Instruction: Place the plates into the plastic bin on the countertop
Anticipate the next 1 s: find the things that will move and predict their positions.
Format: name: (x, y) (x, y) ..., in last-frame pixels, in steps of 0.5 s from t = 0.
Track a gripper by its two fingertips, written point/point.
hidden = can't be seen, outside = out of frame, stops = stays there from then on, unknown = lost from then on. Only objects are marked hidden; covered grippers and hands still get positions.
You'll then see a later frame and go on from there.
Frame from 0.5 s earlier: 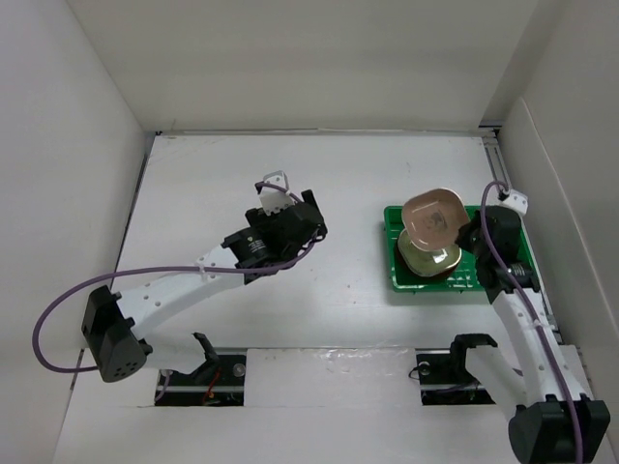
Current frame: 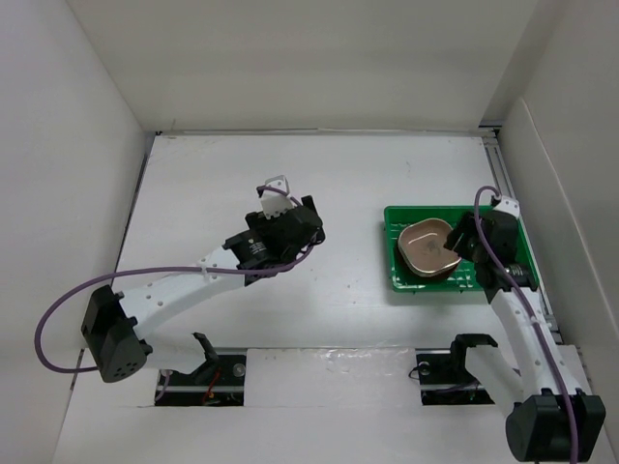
robot's left gripper: (277, 231)/(313, 222) (262, 219)/(301, 207) (182, 236)/(214, 219)
robot's right gripper: (449, 235)/(472, 244) (474, 203)/(514, 211) (497, 257)/(544, 254)

